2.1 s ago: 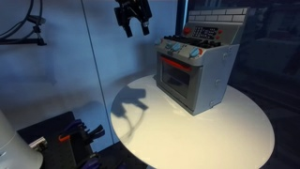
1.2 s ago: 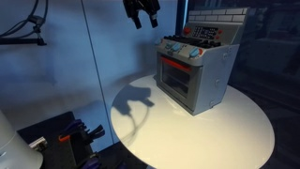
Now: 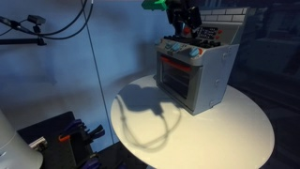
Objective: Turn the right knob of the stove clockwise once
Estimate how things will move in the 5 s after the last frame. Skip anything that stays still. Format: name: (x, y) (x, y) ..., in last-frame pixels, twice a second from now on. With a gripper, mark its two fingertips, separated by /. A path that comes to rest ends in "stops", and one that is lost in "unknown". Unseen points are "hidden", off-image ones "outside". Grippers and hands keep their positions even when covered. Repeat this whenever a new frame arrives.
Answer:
gripper: (194, 38)/(180, 34) (196, 41)/(181, 37) (195, 45)/(181, 41) (196, 47)/(183, 42) (195, 49)/(183, 42) (196, 51)/(183, 44) (194, 52)/(182, 45) (194, 52)/(182, 46) (193, 53)/(185, 48) (194, 53)/(189, 50) (194, 52)/(192, 51)

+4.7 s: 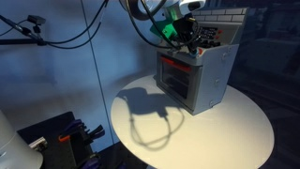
gripper: (194, 53)/(192, 51) (194, 52)/(192, 51) (193, 52)/(192, 51) (193, 52)/(192, 51) (192, 52)/(191, 50) (191, 52)/(191, 50) (190, 51)/(190, 46) (180, 52)/(179, 38) (171, 55)/(166, 42) (160, 56)/(152, 46) (157, 52)/(148, 44)

